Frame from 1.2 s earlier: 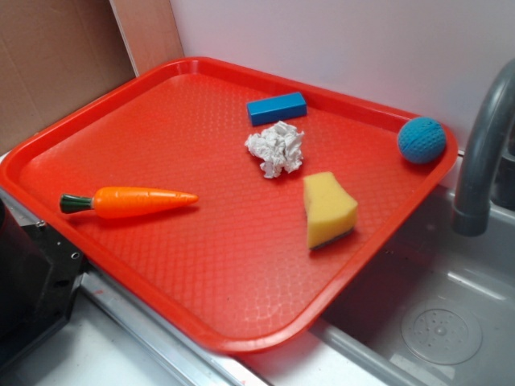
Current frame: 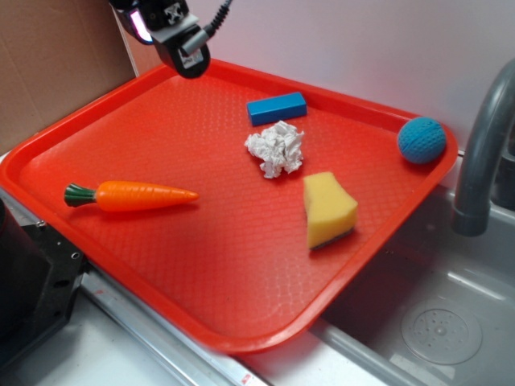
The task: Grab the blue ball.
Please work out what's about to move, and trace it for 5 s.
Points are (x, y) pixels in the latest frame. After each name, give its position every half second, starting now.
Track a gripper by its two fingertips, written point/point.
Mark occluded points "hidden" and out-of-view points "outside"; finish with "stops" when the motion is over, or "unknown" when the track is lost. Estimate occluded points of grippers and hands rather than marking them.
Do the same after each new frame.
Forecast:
blue crocheted ball: (422, 140) (422, 140) (422, 140) (422, 140) (422, 140) (422, 140) (418, 138) (408, 132) (398, 126) (332, 102) (228, 65)
robot's right gripper: (167, 42)/(201, 65) (167, 42)/(202, 65) (261, 72)/(295, 102) (317, 119)/(367, 133) (335, 109)/(376, 119) (354, 118)/(396, 129) (384, 129)/(428, 144) (404, 145)/(447, 162) (411, 141)/(435, 155) (310, 75)/(336, 84) (139, 83)/(166, 90)

